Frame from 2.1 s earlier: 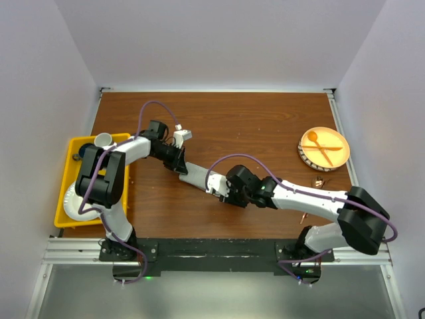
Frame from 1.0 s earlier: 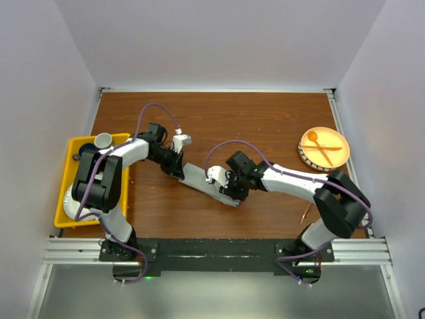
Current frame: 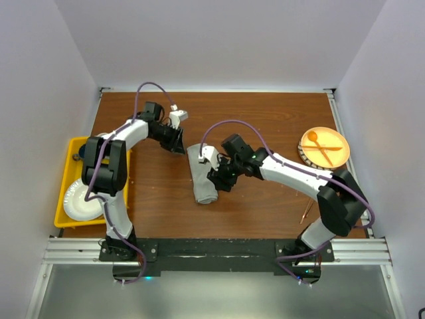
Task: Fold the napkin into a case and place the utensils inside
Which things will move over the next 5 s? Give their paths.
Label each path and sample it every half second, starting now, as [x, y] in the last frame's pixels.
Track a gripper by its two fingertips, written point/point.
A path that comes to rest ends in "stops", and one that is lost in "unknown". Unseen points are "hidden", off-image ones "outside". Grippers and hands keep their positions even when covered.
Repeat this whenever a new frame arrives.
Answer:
copper fork: [314, 198] [314, 198] [314, 198] [314, 198] [314, 198] [314, 198] [308, 191] [289, 169] [271, 148] [249, 132] [217, 128]
robot's left gripper: [182, 151]/[185, 153] [181, 143]/[187, 148] [181, 134]/[187, 141] [182, 138]/[188, 145] [177, 134]/[184, 140] [176, 135]/[182, 140] [175, 137]/[182, 142] [175, 138]/[182, 144] [172, 123]/[182, 131] [179, 99]/[189, 107] [205, 103]/[205, 109]
robot's right gripper: [216, 189]/[220, 178] [261, 141]/[274, 131] [312, 175]/[331, 168] [317, 194]/[328, 192] [322, 192]/[329, 192] [321, 190]/[328, 190] [320, 191]/[325, 192] [326, 193]/[327, 193] [323, 157]/[323, 157] [237, 119]/[237, 119] [210, 123]/[210, 123]

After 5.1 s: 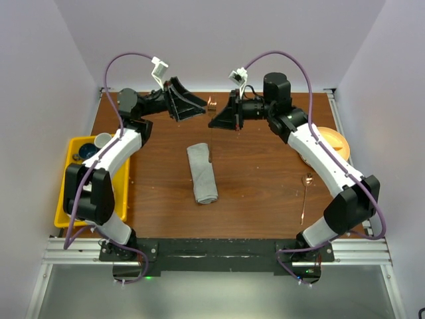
copper fork: [211, 127] [209, 119] [207, 99] [199, 89] hidden [200, 98] [196, 109] [197, 114] [194, 118] stops
robot's left gripper: [206, 103]/[205, 109] [213, 110]/[213, 110] [205, 70]/[205, 70] [196, 76]/[196, 76] [188, 79]/[197, 71] [140, 62]/[152, 69] [177, 86]/[179, 94] [171, 87]/[173, 93] [174, 85]/[176, 92] [178, 89]/[179, 94] [173, 94]/[175, 103]
robot's right gripper: [209, 124]/[209, 124] [206, 126]/[206, 126] [208, 108]/[221, 97] [196, 101]/[213, 89] [201, 98]/[201, 98] [197, 107]/[197, 106] [190, 122]/[190, 122] [192, 127]/[192, 126] [188, 130]/[188, 130] stops

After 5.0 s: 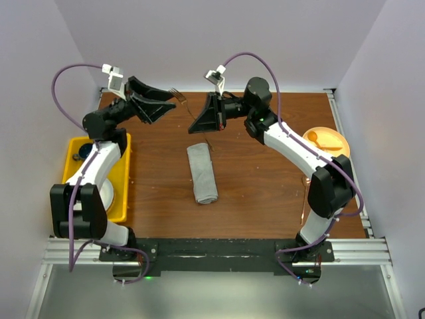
copper fork: [193, 118] [194, 120] [193, 121] [193, 120] [194, 118] [193, 125] [189, 138] [190, 149] [192, 157] [194, 164] [195, 170]
robot's left gripper: [173, 94]/[175, 103] [171, 89]/[172, 97] [173, 91]/[173, 91] [174, 90]/[174, 92] [174, 90]/[174, 90] [179, 100]/[179, 100] [181, 112]/[181, 112] [183, 126]/[183, 126] [189, 132]/[189, 132] [192, 143]/[192, 143] [193, 146]/[193, 146]
robot's right gripper: [188, 131]/[188, 131] [188, 133]/[188, 133] [187, 134]/[187, 134] [187, 133]/[187, 133] [189, 133]/[189, 127] [217, 147]/[222, 137] [211, 182]/[211, 176] [209, 195]/[208, 192] stops

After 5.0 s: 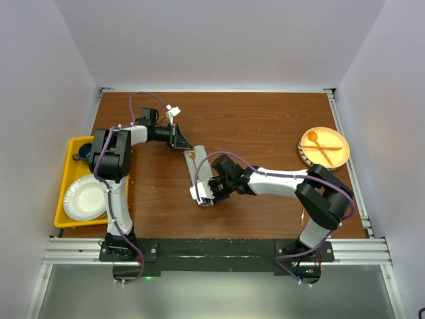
robot's left gripper: [193, 147]/[193, 147] [193, 145]/[193, 145] [193, 148]/[193, 148] [192, 149]/[192, 149] [192, 151]/[192, 151] [188, 146]/[192, 148] [170, 115]/[184, 126] [161, 99]/[178, 108] [172, 101]/[185, 115] [176, 103]/[187, 115] [178, 102]/[188, 114]
robot's right gripper: [208, 197]/[208, 195] [207, 200]/[206, 199] [209, 207]/[209, 206] [207, 204]/[207, 203] [207, 204]/[207, 203] [208, 205]/[208, 203] [221, 199]/[220, 190] [281, 165]/[292, 162] [303, 169]/[312, 163] [306, 174]/[306, 169] [306, 176]/[306, 171]

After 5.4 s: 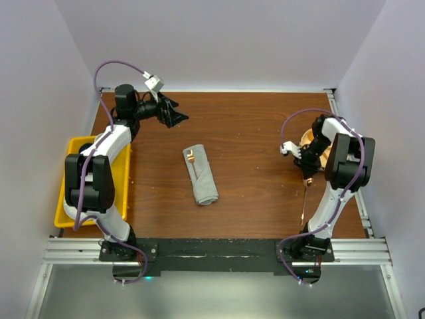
copper spoon: [305, 198] [294, 189] [251, 149] [226, 150] [213, 137] [204, 118] [200, 102] [198, 90] [200, 104] [202, 118] [203, 126]
robot's left gripper: [178, 105]/[188, 116] [179, 107]/[188, 118] [193, 118]/[202, 129] [217, 146]/[221, 155] [222, 153]/[222, 153] [211, 118]/[211, 118] [207, 92]/[207, 92] [204, 91]/[205, 91] [164, 88]/[172, 96] [182, 96]/[185, 106] [190, 101]/[191, 102]
robot's right gripper: [305, 179]/[305, 176] [299, 167]/[299, 167] [261, 129]/[261, 129] [236, 131]/[236, 131] [229, 128]/[229, 126] [222, 101]/[231, 95] [197, 115]/[201, 112] [195, 115]/[195, 115] [203, 134]/[203, 134] [208, 148]/[208, 148] [209, 148]/[209, 148]

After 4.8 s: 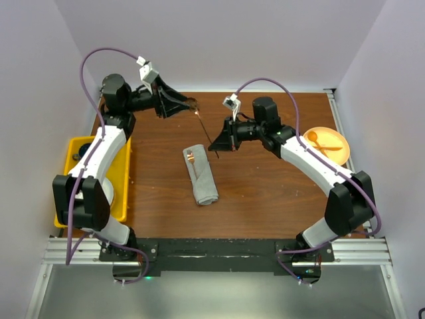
copper spoon: [203, 126] [203, 126] [201, 129] [193, 136] [194, 145] [194, 154] [197, 162] [200, 166] stops
robot's left gripper: [187, 99]/[189, 105] [193, 101]/[193, 102] [190, 102]/[190, 102] [183, 113]/[183, 113] [183, 123]/[183, 123] [187, 129]/[187, 129] [191, 140]/[191, 140] [196, 143]/[196, 143] [198, 145]/[198, 145] [196, 136]/[200, 139] [186, 109]/[197, 120]
robot's right gripper: [209, 149]/[209, 148] [209, 149]/[209, 149] [209, 155]/[214, 148] [216, 176]/[217, 174] [209, 201]/[209, 200] [210, 204]/[210, 204] [206, 203]/[206, 203] stops

